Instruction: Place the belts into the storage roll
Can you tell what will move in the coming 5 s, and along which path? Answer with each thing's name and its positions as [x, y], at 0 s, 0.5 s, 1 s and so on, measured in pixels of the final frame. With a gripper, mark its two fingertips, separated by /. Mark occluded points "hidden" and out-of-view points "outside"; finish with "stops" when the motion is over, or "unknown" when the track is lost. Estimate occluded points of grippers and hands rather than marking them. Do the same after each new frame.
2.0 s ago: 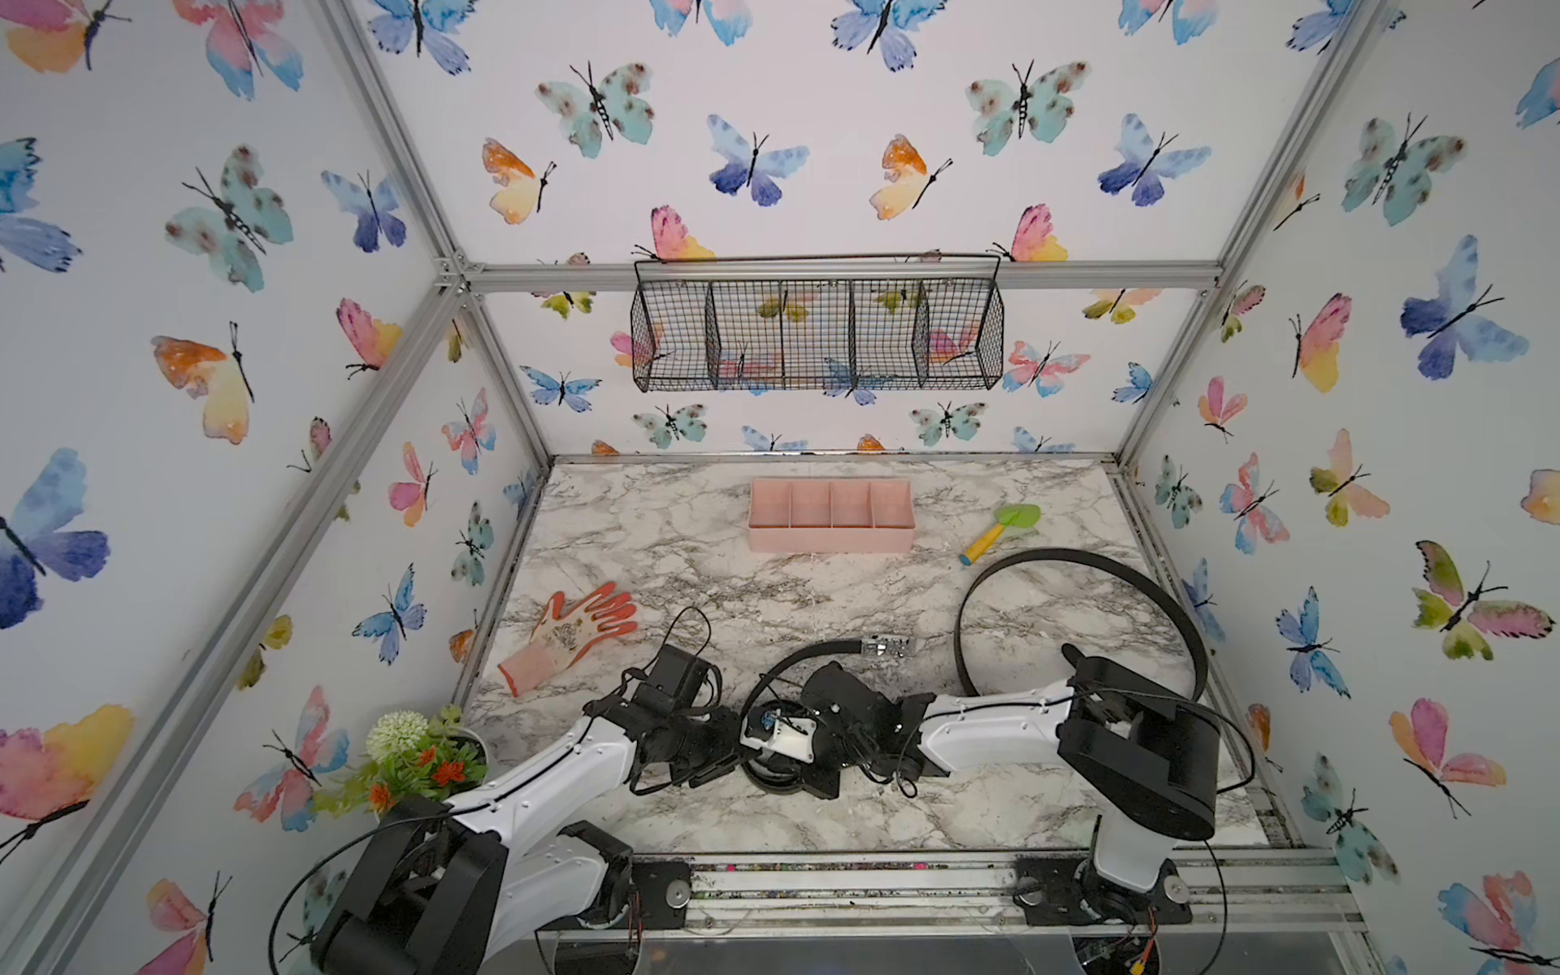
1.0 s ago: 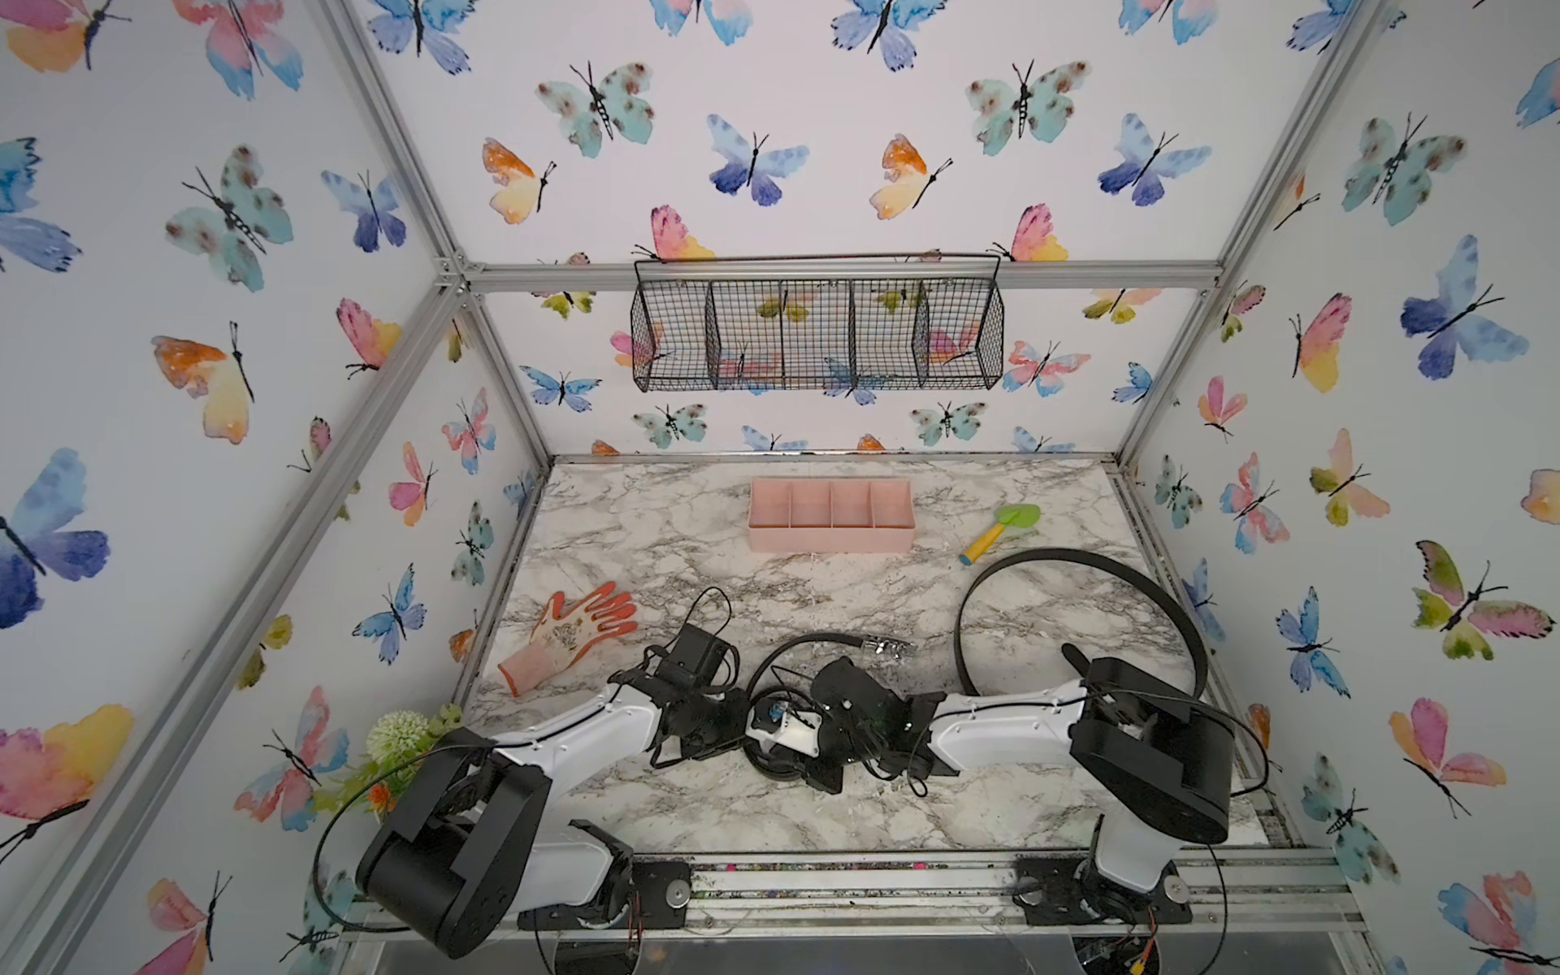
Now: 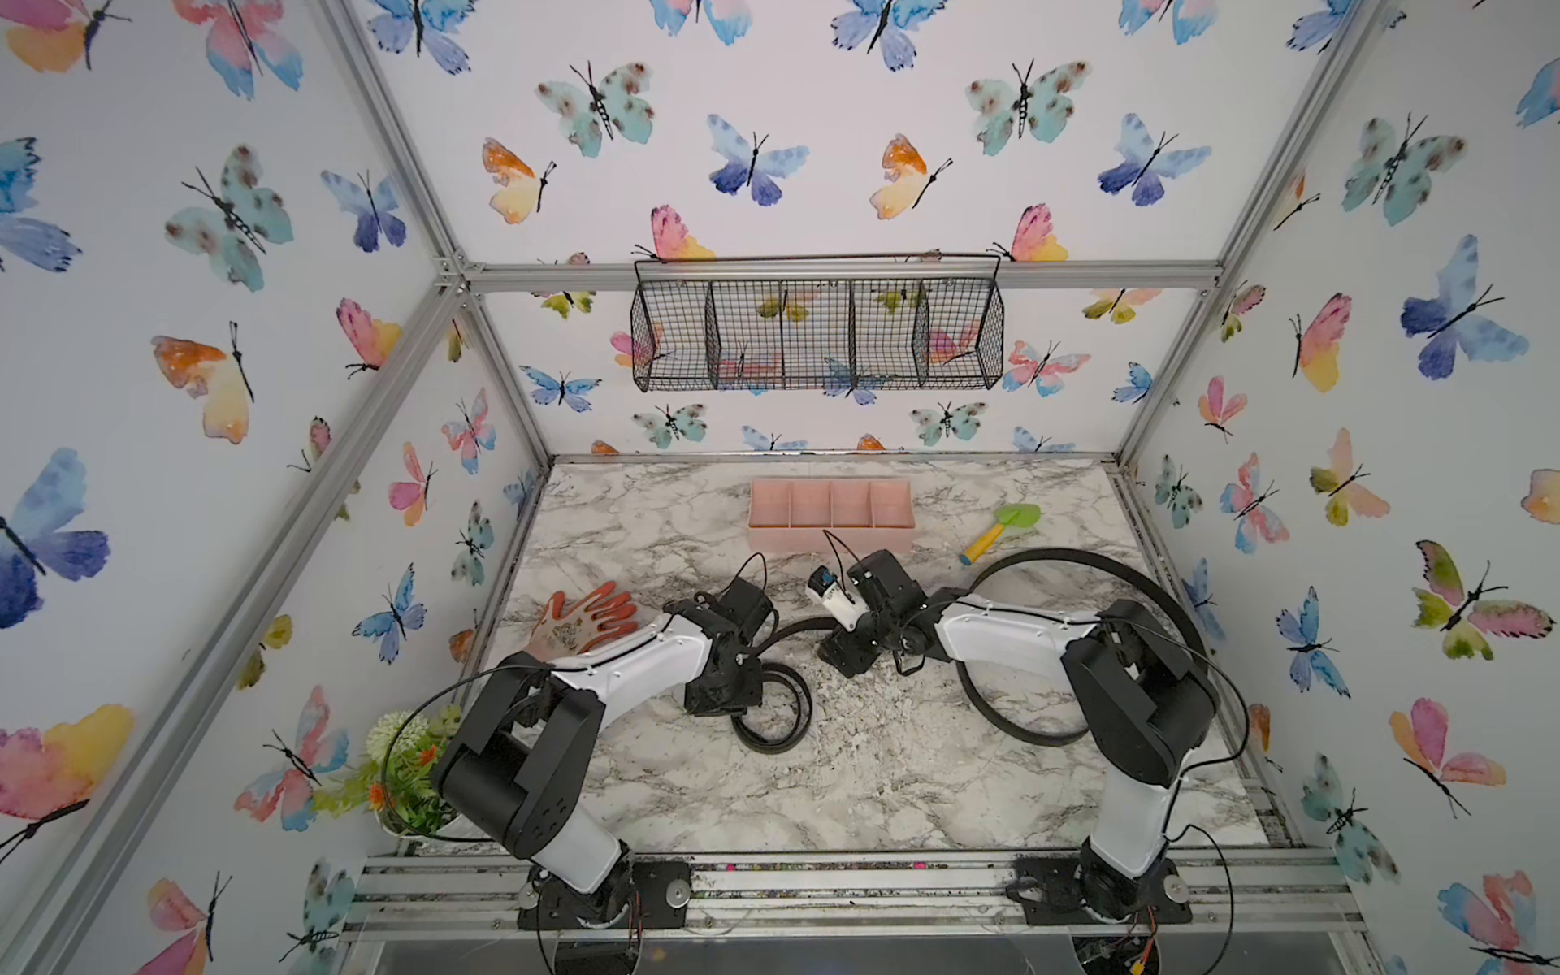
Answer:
coiled black belt with silver buckle: [795, 682] [795, 680] [794, 680] [795, 681] [812, 681] [834, 678] [836, 676] [843, 669] [848, 664] [850, 663] [835, 677]
robot's left gripper: [731, 709]/[739, 708] [730, 708]/[738, 709] [731, 709]/[739, 710] [732, 709]/[739, 710] [745, 690]/[753, 691] [755, 677]/[764, 679] [755, 677]/[766, 679] [760, 674]/[771, 677] [760, 674]/[772, 677] [760, 674]/[771, 677] [764, 653]/[771, 652]
robot's right gripper: [817, 649]/[842, 621] [819, 645]/[847, 611] [811, 640]/[836, 594] [806, 617]/[814, 599] [842, 649]/[843, 648] [862, 657]/[864, 656] [871, 647]/[872, 647] [889, 634]/[890, 633] [905, 626]/[907, 626] [914, 622]/[915, 622] [884, 666]/[885, 666]

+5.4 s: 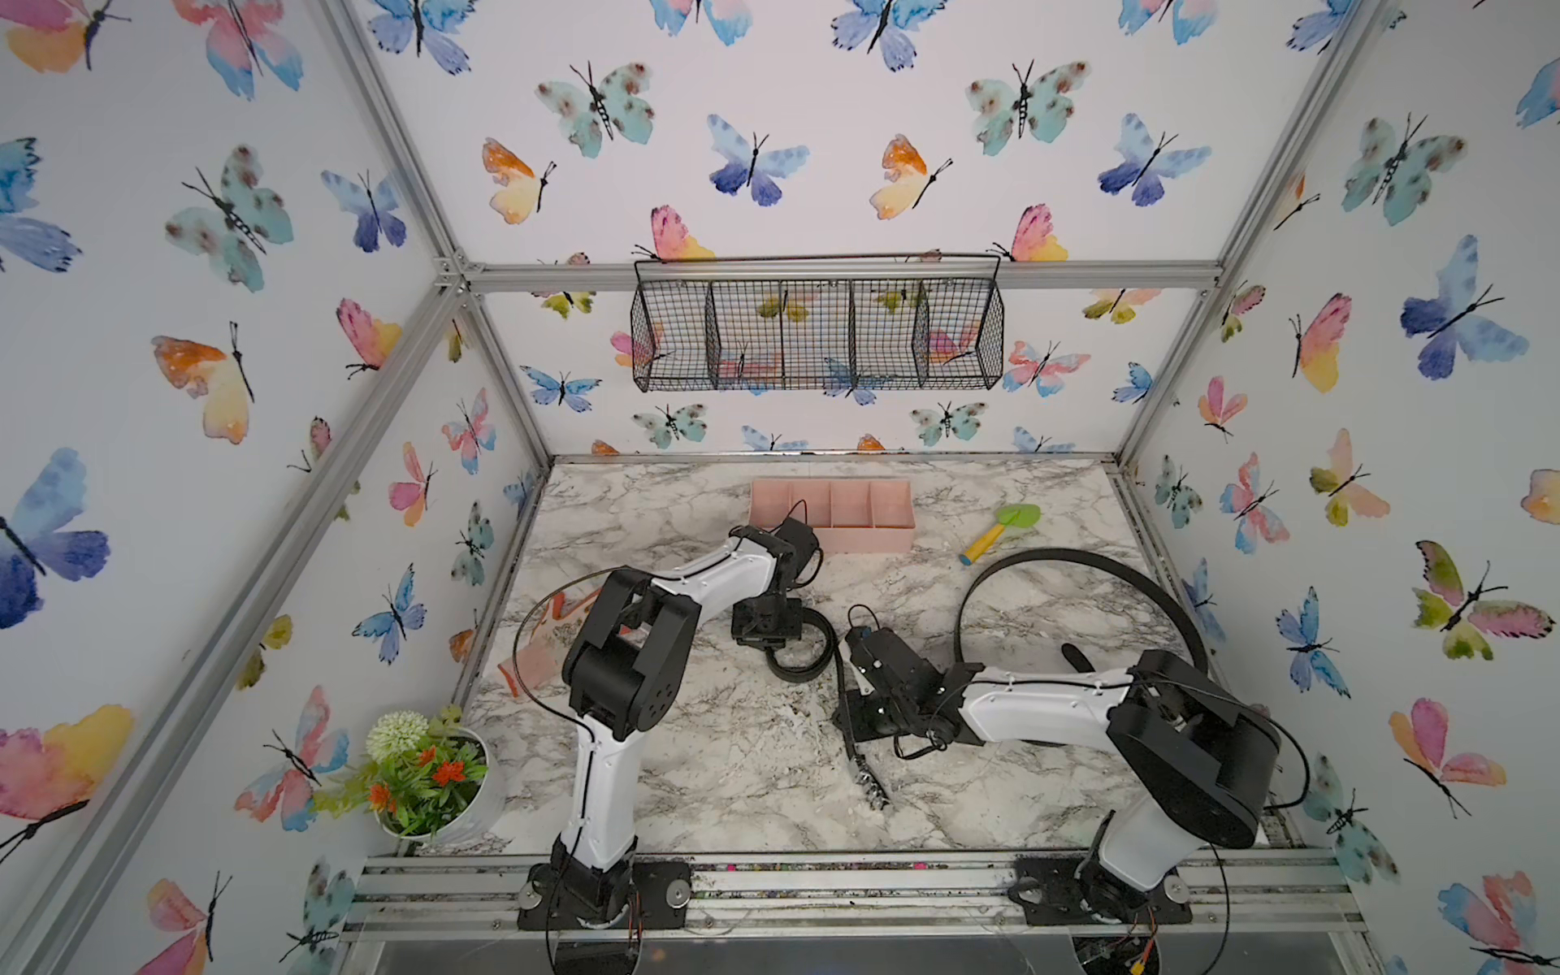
robot's left gripper: [762, 647]/[769, 647] [762, 647]/[769, 647] [762, 647]/[769, 647] [763, 648]/[770, 647] [770, 658]/[777, 655] [781, 665]/[788, 662] [782, 667]/[789, 665] [789, 677]/[796, 674] [783, 687]/[818, 671] [763, 662]/[815, 639] [757, 653]/[811, 645]
robot's right gripper: [830, 714]/[840, 712] [844, 646]/[884, 642] [805, 617]/[847, 607] [813, 638]/[842, 634] [808, 642]/[833, 646] [810, 648]/[836, 654] [823, 653]/[832, 654] [825, 654]/[832, 654] [821, 656]/[827, 656] [825, 661]/[831, 660] [840, 646]/[845, 640]

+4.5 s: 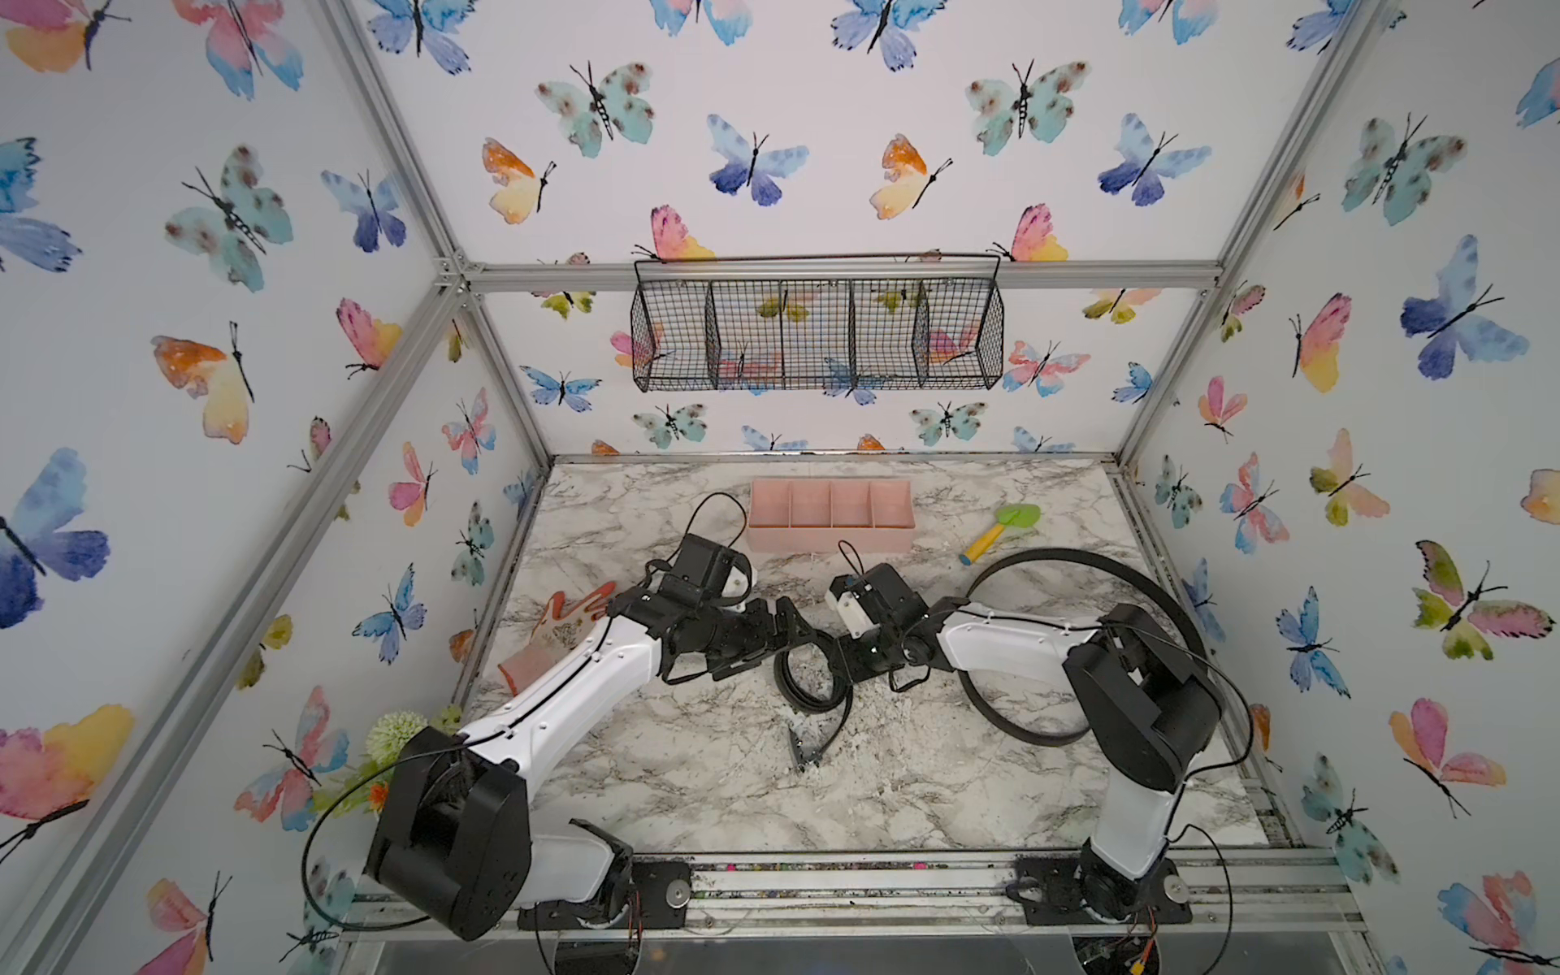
coiled black belt with silver buckle: [814, 695] [831, 689] [848, 682] [848, 684] [848, 685] [844, 670] [837, 644] [834, 629] stops
robot's left gripper: [762, 659]/[813, 637] [758, 653]/[812, 646] [773, 650]/[821, 649] [797, 651]/[837, 654] [819, 656]/[836, 658] [819, 645]/[837, 648] [815, 630]/[835, 636] [815, 616]/[835, 624] [804, 599]/[826, 609] [807, 603]/[828, 613] [798, 584]/[853, 609]
robot's right gripper: [826, 661]/[832, 659] [840, 645]/[845, 639] [839, 634]/[842, 627] [838, 638]/[841, 630] [837, 637]/[840, 630] [836, 625]/[841, 616] [831, 609]/[846, 590] [830, 600]/[849, 579] [828, 593]/[845, 577] [827, 601]/[831, 598] [838, 602]/[843, 598]

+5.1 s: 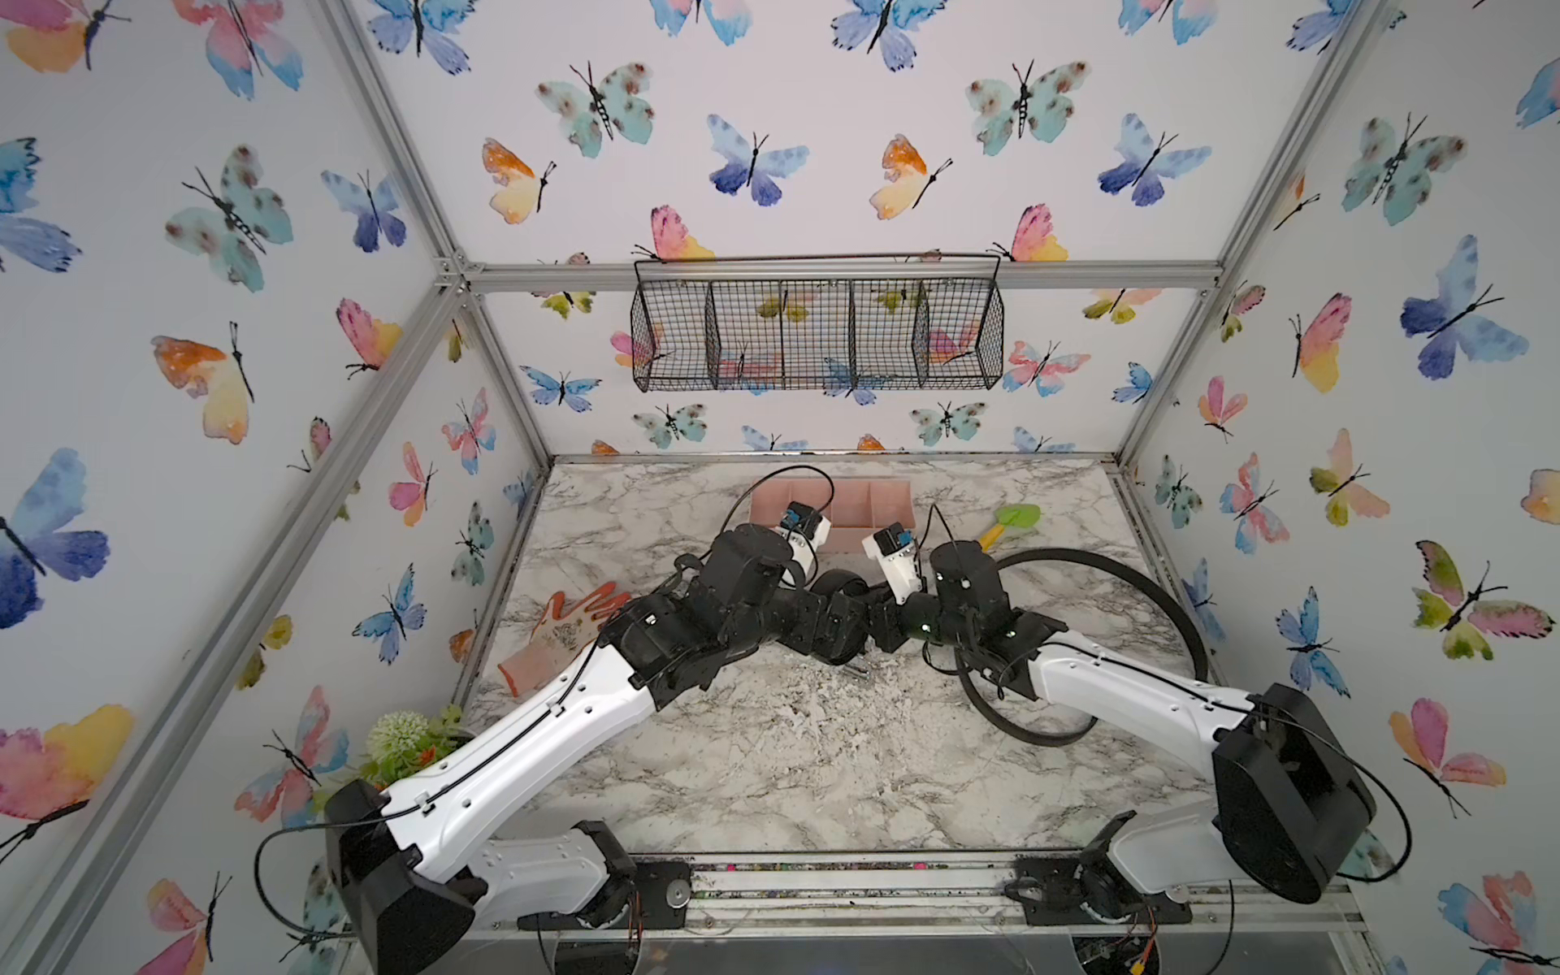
coiled black belt with silver buckle: [834, 617] [847, 618] [862, 626] [869, 635] [866, 630] [840, 611] [793, 557] [760, 493] [757, 474] [758, 477] [762, 491]
robot's left gripper: [799, 582]/[859, 609] [819, 580]/[877, 607] [826, 593]/[873, 616] [850, 604]/[874, 616] [852, 603]/[871, 613] [827, 585]/[848, 594] [750, 532]/[772, 536] [725, 465]/[748, 468] [737, 451]/[758, 454] [734, 454]/[755, 457] [741, 473]/[761, 475]
robot's right gripper: [840, 600]/[845, 597] [853, 591]/[858, 586] [869, 594]/[874, 588] [876, 603]/[882, 596] [879, 600]/[884, 594] [857, 584]/[894, 559] [882, 593]/[934, 566] [887, 607]/[938, 581] [894, 614]/[947, 588] stops

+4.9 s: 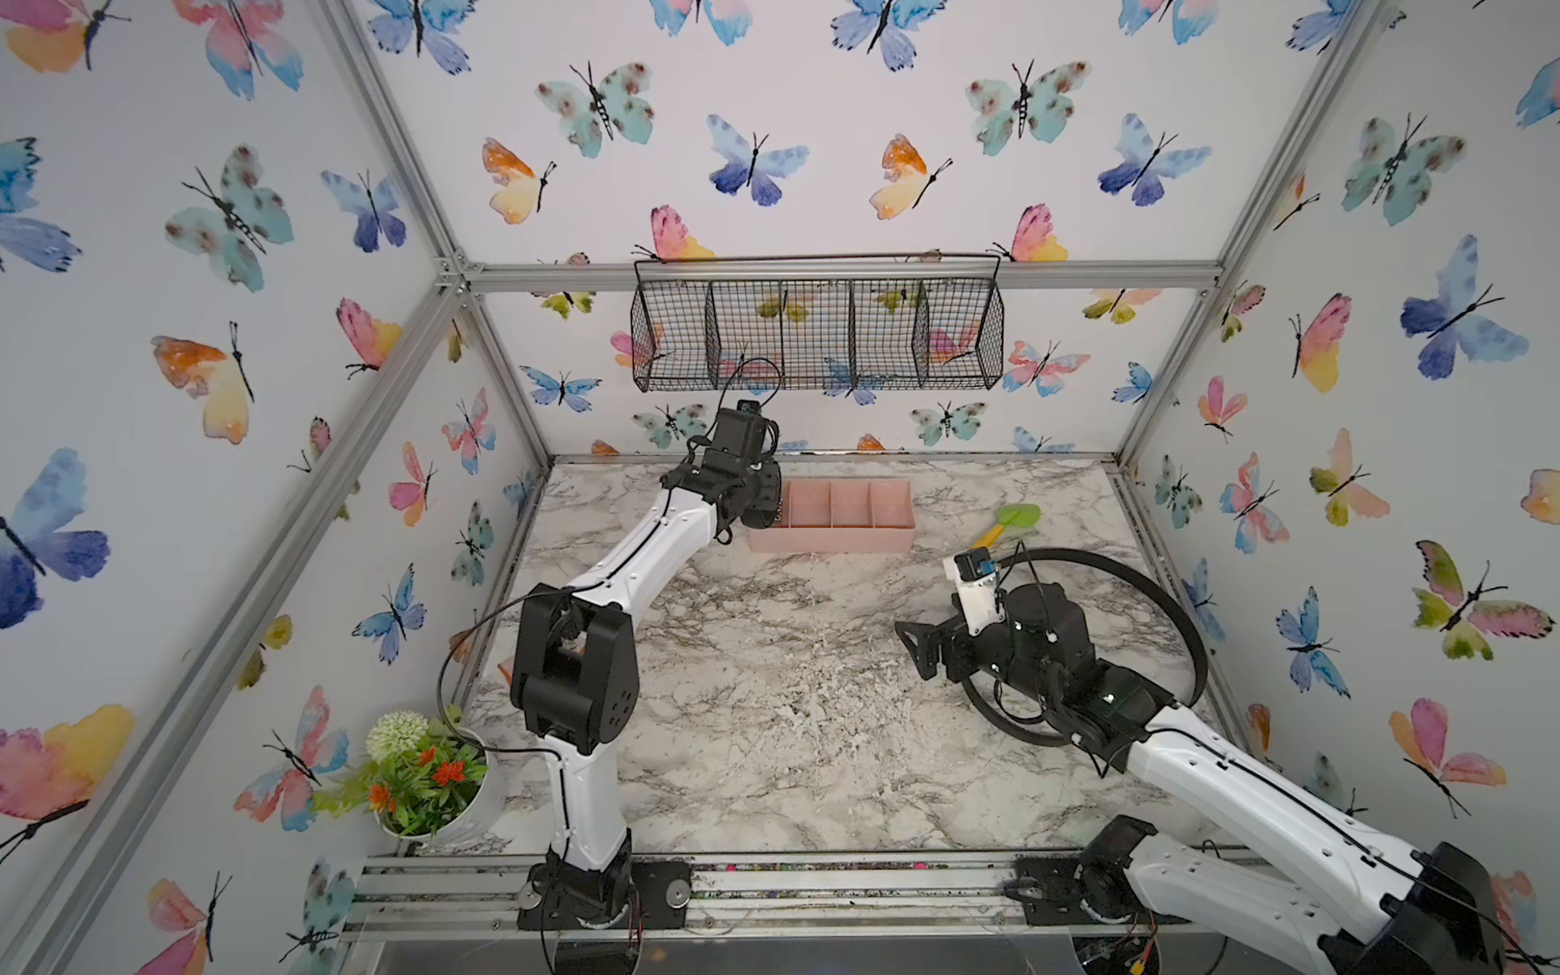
robot's left gripper: [741, 475]/[760, 477] [748, 469]/[766, 471] [748, 470]/[766, 471] [750, 479]/[768, 480] [748, 489]/[766, 489] [746, 489]/[764, 489] [749, 492]/[767, 492] [753, 487]/[771, 488] [757, 492]/[775, 491] [761, 503]/[778, 502] [760, 508]/[777, 507]

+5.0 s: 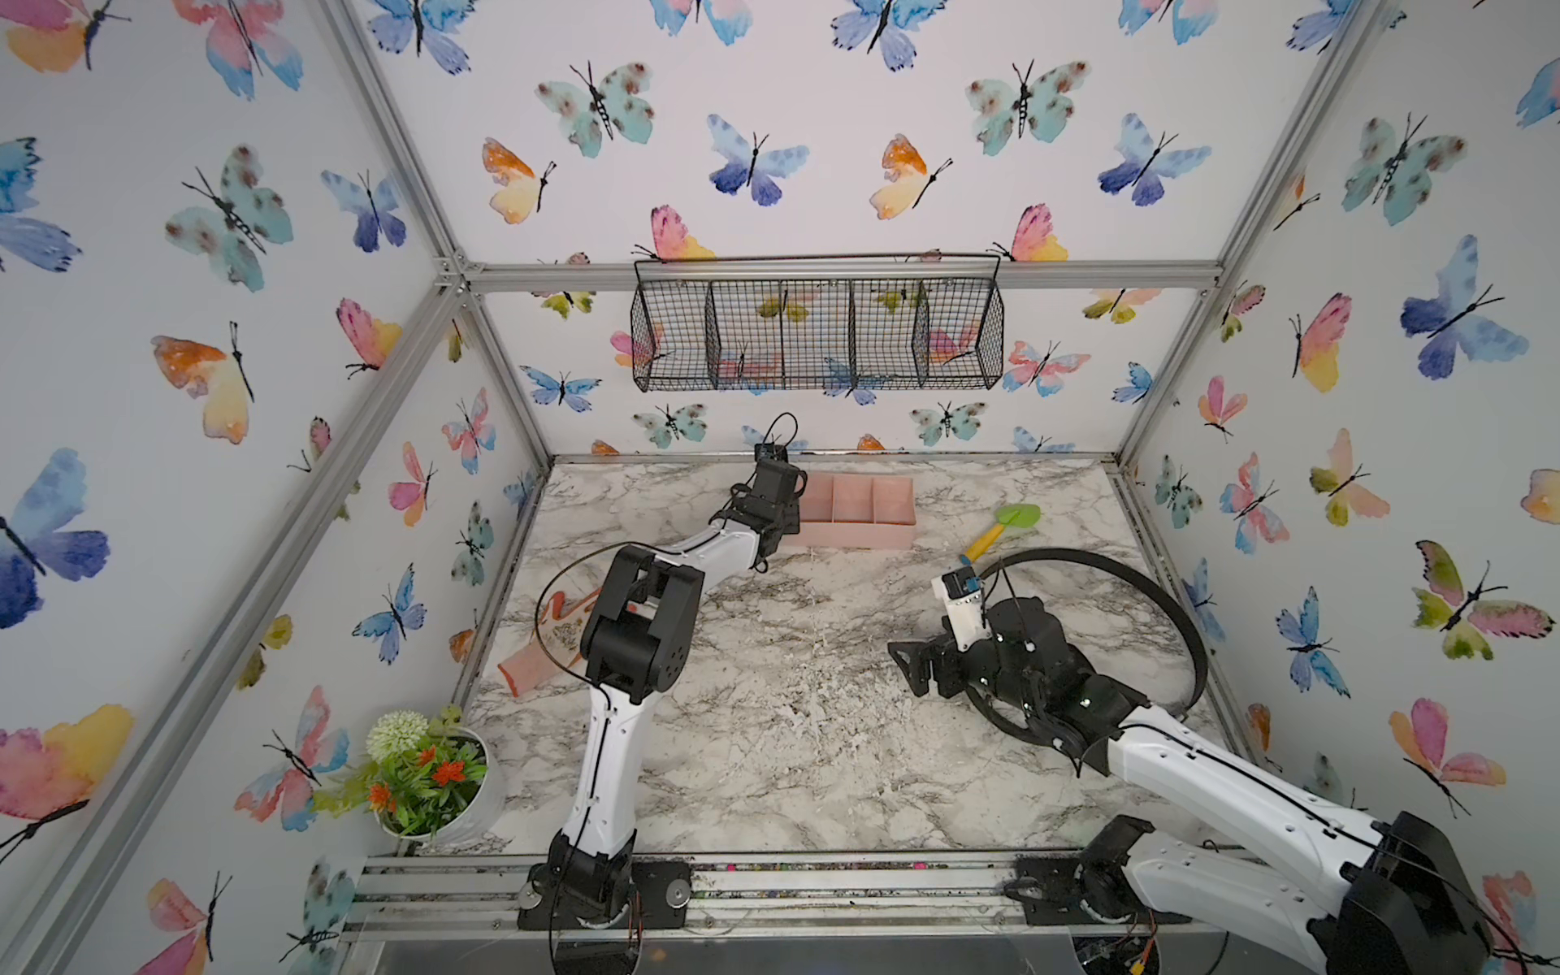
long black belt: [1080, 641] [1080, 641] [1080, 641] [1080, 641] [1062, 642] [982, 645] [934, 648] stops
robot's left gripper: [760, 508]/[777, 507] [757, 509]/[785, 509] [740, 503]/[794, 501] [722, 490]/[780, 484] [695, 542]/[756, 530] [675, 572]/[739, 558] [660, 584]/[725, 571] [789, 625]/[850, 644] [815, 619]/[853, 672] [830, 592]/[846, 650] [859, 629]/[862, 681]
robot's right gripper: [888, 644]/[939, 620] [888, 644]/[938, 620] [889, 644]/[939, 620] [937, 626]/[993, 621] [934, 655]/[954, 656] [789, 665]/[791, 664] [803, 650]/[844, 627] [932, 583]/[985, 579] [940, 598]/[993, 593] [951, 596]/[1004, 593] [954, 598]/[1006, 597]

